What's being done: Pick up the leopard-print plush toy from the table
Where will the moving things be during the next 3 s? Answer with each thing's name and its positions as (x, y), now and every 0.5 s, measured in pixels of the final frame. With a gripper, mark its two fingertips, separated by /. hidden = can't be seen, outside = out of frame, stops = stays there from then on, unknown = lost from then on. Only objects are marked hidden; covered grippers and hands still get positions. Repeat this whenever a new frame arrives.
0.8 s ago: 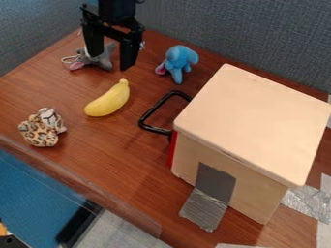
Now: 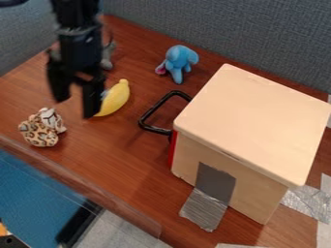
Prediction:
leopard-print plush toy: (42, 128) (37, 127) (32, 124) (29, 119) (28, 106) (26, 92) (26, 83)
black robot gripper: (62, 99)/(91, 115) (43, 112)/(70, 128) (31, 118)/(56, 133) (30, 114)/(51, 126) (27, 101)/(48, 111) (24, 86)/(45, 95) (22, 77)/(43, 85)

